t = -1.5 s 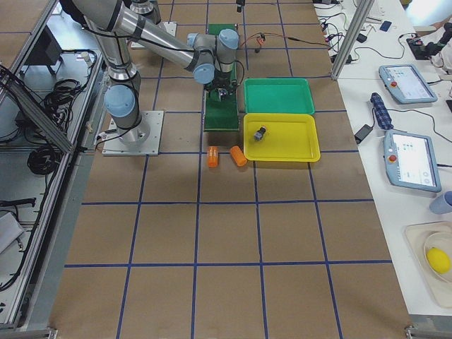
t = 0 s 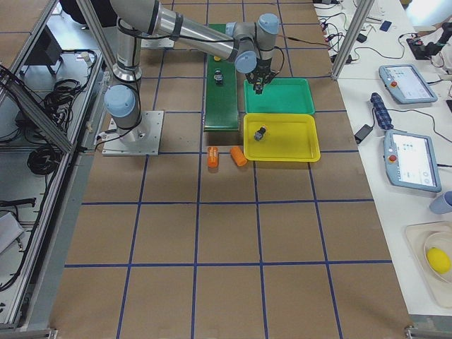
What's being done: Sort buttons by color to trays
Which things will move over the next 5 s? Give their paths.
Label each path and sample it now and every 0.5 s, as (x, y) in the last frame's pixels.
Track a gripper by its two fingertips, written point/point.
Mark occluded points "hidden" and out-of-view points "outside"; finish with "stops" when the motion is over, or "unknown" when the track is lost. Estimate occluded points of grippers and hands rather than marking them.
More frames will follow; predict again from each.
green push button: (258, 86) (260, 103) stops
green push button: (218, 77) (218, 80) (218, 83) (218, 87) (218, 91) (218, 92) (218, 94) (219, 95) (222, 94) (246, 98) (269, 102)
yellow push button: (217, 56) (217, 58) hidden hidden hidden hidden hidden hidden hidden hidden (217, 79)
robot's right gripper: (253, 88)/(259, 88) (249, 91)/(266, 93) (223, 93)/(241, 96) (208, 96)/(226, 99) (208, 96)/(225, 98) (208, 96)/(225, 98) (207, 96)/(225, 99) (207, 96)/(225, 99) (217, 96)/(225, 97) (249, 86)/(257, 86) (273, 89)/(282, 89)

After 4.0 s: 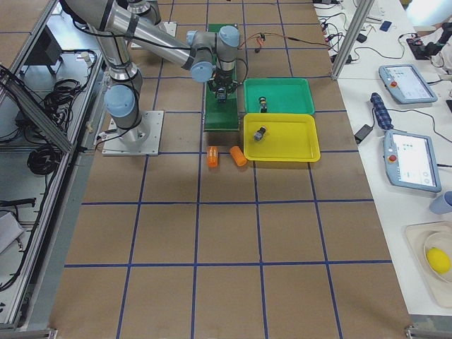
green push button: (221, 94) (245, 98) (269, 101) (280, 103) stops
yellow push button: hidden hidden (217, 79) hidden hidden hidden hidden (217, 92) (217, 94) (217, 97) (219, 99)
robot's right gripper: (216, 96)/(225, 97) (247, 86)/(256, 87) (273, 89)/(282, 89) (267, 89)/(285, 90) (237, 93)/(255, 96) (216, 95)/(234, 98) (213, 94)/(231, 97) (209, 97)/(226, 99) stops

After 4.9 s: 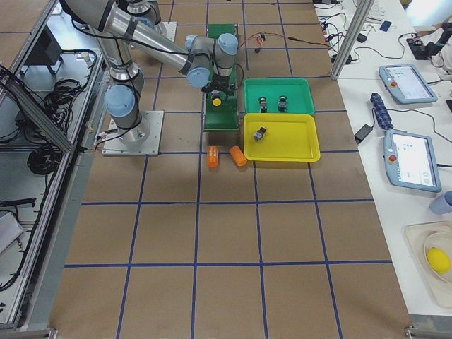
yellow push button: (216, 99) (239, 101) (261, 103) (274, 111) (278, 125) (279, 131) stops
robot's right gripper: (207, 97)/(224, 99) (215, 99)/(223, 100) (245, 93)/(253, 93) (274, 113)/(282, 113) (270, 114)/(287, 116) (252, 77)/(270, 84) (237, 46)/(251, 56) (244, 48)/(252, 62) (242, 46)/(248, 60) (252, 53)/(256, 67) (246, 48)/(248, 62)

